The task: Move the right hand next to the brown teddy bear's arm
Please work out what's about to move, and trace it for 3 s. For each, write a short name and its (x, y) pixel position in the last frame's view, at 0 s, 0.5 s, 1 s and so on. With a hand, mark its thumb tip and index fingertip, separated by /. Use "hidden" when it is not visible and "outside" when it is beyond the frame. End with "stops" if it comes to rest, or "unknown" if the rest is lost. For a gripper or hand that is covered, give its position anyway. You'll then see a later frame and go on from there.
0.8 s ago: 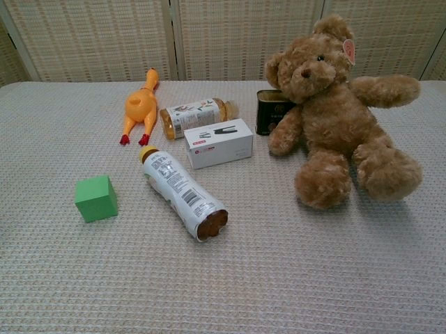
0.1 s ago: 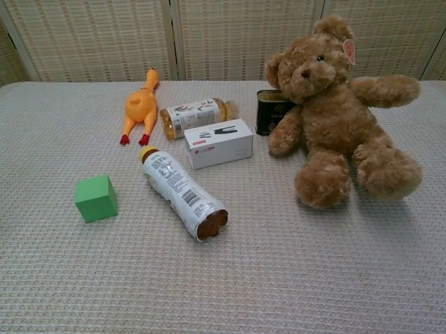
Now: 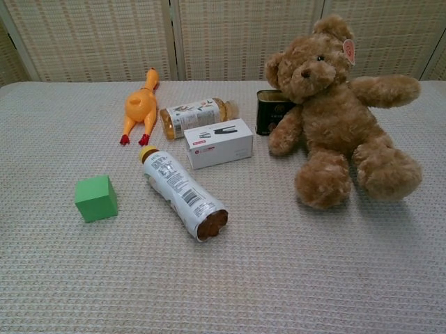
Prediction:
black robot hand: outside outside (405, 106)/(396, 74) (402, 99)/(400, 78) (405, 98)/(407, 78) (404, 108)/(405, 87) (399, 119)/(402, 99)

